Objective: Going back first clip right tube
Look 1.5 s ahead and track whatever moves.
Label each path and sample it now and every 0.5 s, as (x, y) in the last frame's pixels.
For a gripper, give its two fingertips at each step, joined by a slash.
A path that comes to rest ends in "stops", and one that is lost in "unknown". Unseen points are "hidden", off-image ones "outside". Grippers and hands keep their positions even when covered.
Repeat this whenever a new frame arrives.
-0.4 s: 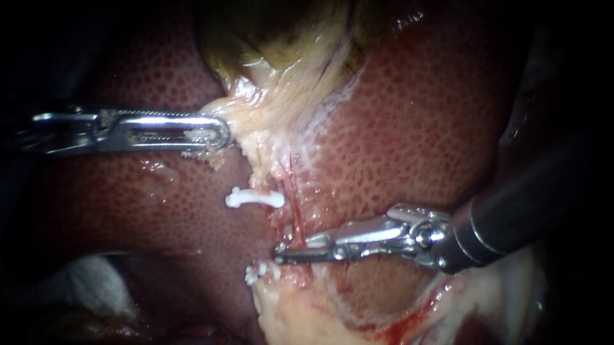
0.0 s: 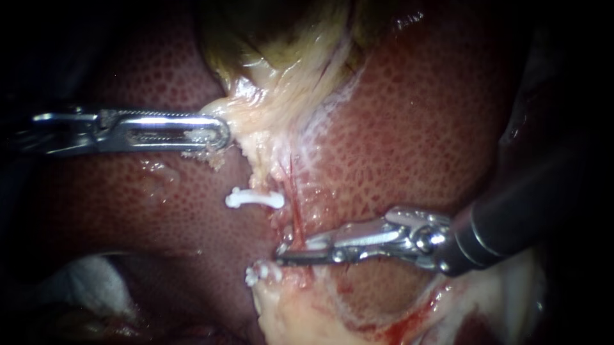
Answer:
white surgical clip: (304, 253) (302, 241) (299, 241) (305, 241)
left gripper: (227, 127)/(227, 138) (228, 128)/(228, 139) (228, 129)/(228, 140) (243, 136)/(243, 146)
right gripper: (281, 252)/(276, 261) (288, 212)/(277, 247) (338, 183)/(334, 228) (359, 173)/(357, 222)

